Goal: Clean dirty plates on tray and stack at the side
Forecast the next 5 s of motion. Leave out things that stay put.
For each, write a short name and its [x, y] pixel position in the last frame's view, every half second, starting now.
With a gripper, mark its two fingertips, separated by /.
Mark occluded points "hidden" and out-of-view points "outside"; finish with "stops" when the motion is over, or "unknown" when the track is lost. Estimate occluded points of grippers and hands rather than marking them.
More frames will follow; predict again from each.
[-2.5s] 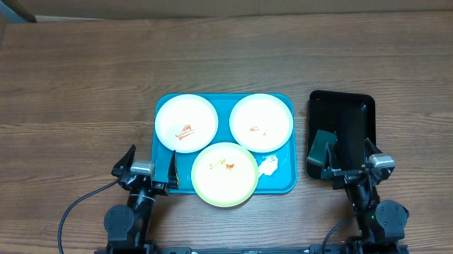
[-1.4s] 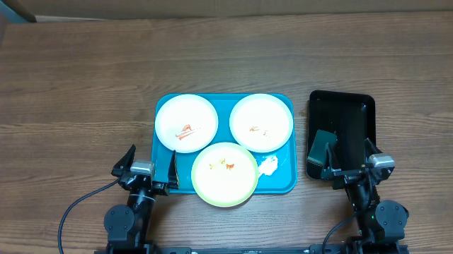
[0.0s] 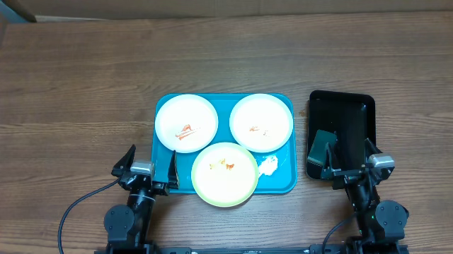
robot's left gripper: [135, 147]/[172, 152] [135, 147]/[172, 152] [135, 147]/[172, 152] [135, 147]/[172, 152] [135, 147]/[172, 152] [135, 147]/[172, 152] [135, 147]/[172, 152] [134, 155]/[171, 158] [133, 155]/[171, 154] [150, 161]/[184, 155] [164, 171]/[185, 165]
robot's right gripper: [327, 146]/[365, 141] [327, 146]/[365, 141] [327, 146]/[365, 141] [327, 146]/[365, 141] [327, 146]/[365, 141] [327, 146]/[365, 141] [327, 146]/[365, 141] [324, 150]/[359, 147] [326, 151]/[359, 153] [317, 148]/[350, 156] [316, 149]/[349, 158]

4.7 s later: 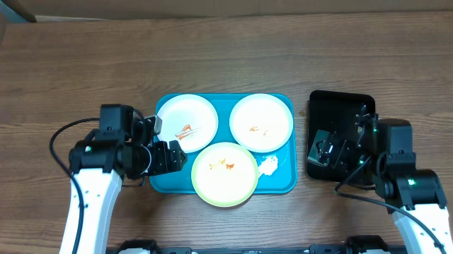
robot's left gripper: [157, 164]/[185, 158] [167, 170]/[187, 163] [181, 174]/[199, 174] [185, 179]/[192, 178] [190, 176]/[190, 176] stops
robot's right gripper: [315, 148]/[347, 157] [318, 148]/[351, 157] [318, 148]/[351, 157] [318, 148]/[351, 158] [318, 148]/[352, 158] [323, 147]/[345, 153] [320, 147]/[338, 155] [319, 147]/[336, 156] stops

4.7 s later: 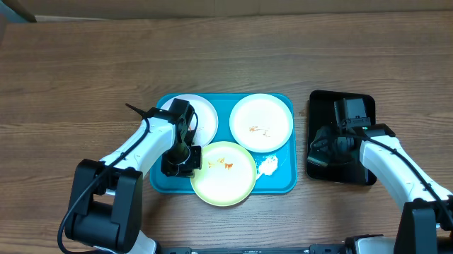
yellow-green plate: [223, 174] [223, 174] [223, 174] [223, 174] [223, 174] [225, 173] [227, 172] [230, 172] [232, 172] stops
green sponge: [321, 148] [321, 148] [321, 148] [321, 149] [323, 142] [304, 142] [270, 150] [236, 159] [231, 161] [234, 162] [239, 163]
robot's left gripper: [191, 176]/[191, 176] [191, 176]/[191, 176] [191, 176]/[191, 176] [191, 176]/[191, 176] [191, 176]/[191, 176] [191, 175]/[191, 175] [196, 172]/[196, 172] [198, 173]/[198, 173] stops
robot's right gripper: [318, 146]/[334, 153] [318, 149]/[331, 154] [322, 151]/[327, 153] [325, 154]/[326, 154] [327, 156]/[328, 156] [332, 133]/[332, 133] [286, 146]/[286, 146] [240, 160]/[240, 160] [221, 169]/[221, 169] [231, 166]/[232, 166] [246, 167]/[246, 167]

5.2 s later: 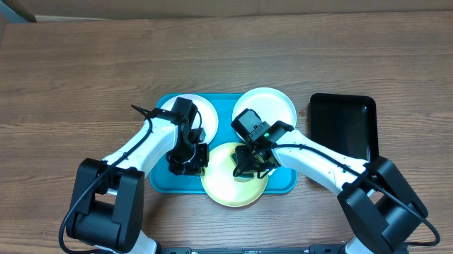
yellow-green plate: [234, 174] [230, 171] [221, 162] [212, 161] [211, 176] [214, 191] [212, 183] [206, 168] [198, 159] [197, 137] [210, 118]
green sponge: [244, 163] [252, 159] [273, 148] [309, 143] [327, 143] stops
robot's left gripper: [201, 173]/[201, 173] [198, 172]/[198, 172] [188, 161]/[188, 161] [170, 149]/[170, 149] [175, 171]/[175, 171] [178, 174]/[179, 174] [179, 180]/[179, 180] [169, 165]/[169, 165] [165, 153]/[165, 153] [169, 129]/[169, 129] [189, 117]/[189, 117]
robot's right gripper: [251, 168]/[251, 168] [260, 165]/[261, 165] [274, 144]/[274, 144] [327, 141]/[327, 141] [338, 146]/[338, 146] stops

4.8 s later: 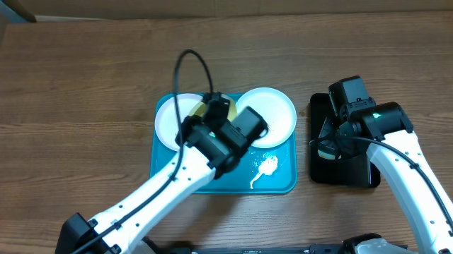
yellow-green plate: [210, 119] [209, 116] [207, 116] [191, 118] [130, 118] [111, 125] stops
green sponge: [328, 143] [328, 143] [329, 142] [333, 139] [343, 137] [345, 139] [345, 140] stops
robot's left gripper: [186, 121]/[186, 121] [190, 115]/[190, 115] [190, 115]/[190, 115] [165, 123]/[165, 123] [97, 137]/[97, 137] [86, 146]/[86, 146] [82, 147]/[83, 146] [93, 134]/[102, 123] [141, 107]/[163, 104] [145, 96]/[167, 97] [155, 109]/[173, 110]
robot's right gripper: [337, 145]/[337, 145] [337, 145]/[337, 145] [337, 145]/[337, 145] [346, 140]/[346, 140] [351, 139]/[351, 139] [350, 141]/[351, 141] [351, 142]/[351, 142] [350, 143]/[351, 143] stops

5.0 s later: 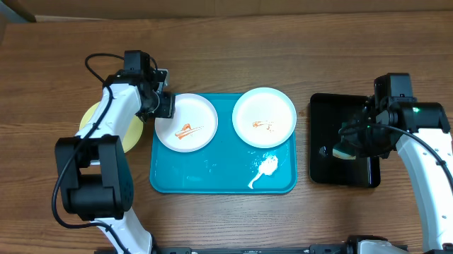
white plate with red streak: [186, 123] [186, 123] [186, 123] [190, 126] [195, 130] [201, 138] [213, 144] [216, 145] stops
white plate with small stains: [264, 118] [264, 118] [264, 118] [264, 118] [264, 118] [264, 118] [271, 117] stops
green sponge: [345, 143] [346, 144] [346, 144] [346, 144] [346, 144] [345, 141] [327, 131] [321, 135] [330, 141] [331, 142] [305, 128]
black tray: [344, 140] [344, 140] [344, 140] [344, 140] [344, 140] [344, 140] [344, 140] [345, 141] [351, 146] [355, 150] [355, 150]
robot's left gripper: [155, 109]/[173, 110] [156, 106]/[175, 107] [157, 105]/[175, 106] [159, 109]/[177, 110] [165, 124]/[172, 125] [172, 142]/[172, 142] [183, 145]/[184, 145] [185, 146]/[185, 146] stops
robot's right gripper: [350, 145]/[352, 146] [350, 146]/[352, 147] [350, 147]/[352, 147] [350, 147]/[352, 147] [350, 147]/[352, 147] [350, 142]/[351, 143] [329, 133]/[329, 133] [325, 139]/[326, 139] [337, 148]/[337, 149] [344, 142]/[344, 142] [291, 132]/[291, 132]

